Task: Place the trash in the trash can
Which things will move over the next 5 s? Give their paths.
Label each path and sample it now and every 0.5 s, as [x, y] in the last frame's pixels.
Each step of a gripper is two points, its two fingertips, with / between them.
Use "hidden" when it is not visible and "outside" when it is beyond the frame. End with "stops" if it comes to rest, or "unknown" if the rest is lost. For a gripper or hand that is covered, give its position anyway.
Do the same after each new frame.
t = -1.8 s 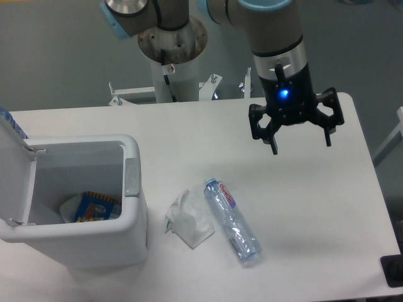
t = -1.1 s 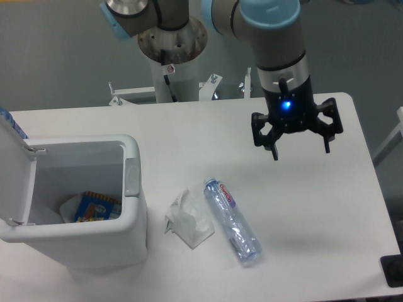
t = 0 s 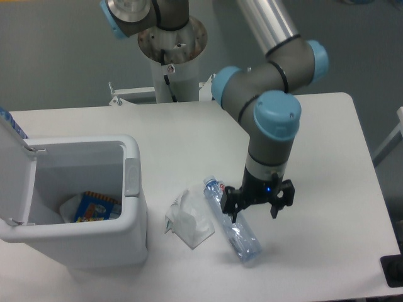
clear plastic bottle: [232, 221] [232, 221] [232, 221] [233, 220] [239, 217] [245, 219] [254, 226] [261, 221] [198, 210] [127, 199] [77, 202]
gripper: [271, 214]/[234, 219] [262, 231]/[228, 236] [261, 236]/[228, 243] [256, 239]/[232, 243] [256, 239]/[234, 242] [269, 243]/[245, 247] [276, 249]/[250, 253] [288, 241]/[254, 243] [257, 218]/[216, 216] [133, 223]/[90, 214] [46, 220]/[5, 206]

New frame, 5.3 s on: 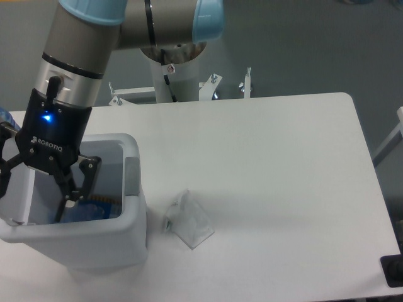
clear plastic bottle: [85, 214] [91, 216] [95, 216] [102, 216] stops
crumpled white plastic wrapper: [189, 221] [189, 221] [189, 221] [189, 221] [189, 221] [189, 221] [189, 221] [189, 222] [195, 225] [216, 234] [211, 224]
gripper: [55, 219]/outside [140, 216]/[80, 204] [258, 206]/[209, 202] [259, 203]/[216, 200] [256, 209]/[215, 207] [238, 220]/[199, 220] [217, 227]/[181, 229] [207, 223]/[172, 225] [194, 224]/[188, 225] [212, 228]/[212, 228] [236, 223]/[236, 223]

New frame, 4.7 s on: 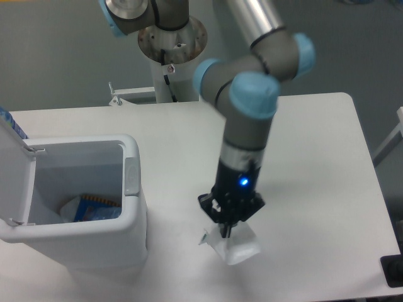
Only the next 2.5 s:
crumpled white plastic wrapper: [232, 240] [195, 211] [88, 187] [84, 205] [81, 207] [81, 207]
gripper: [225, 234]/[225, 234] [217, 198]/[217, 198] [70, 173]/[70, 173] [70, 176]/[13, 155] [178, 187]/[121, 178] [281, 166]/[230, 172]

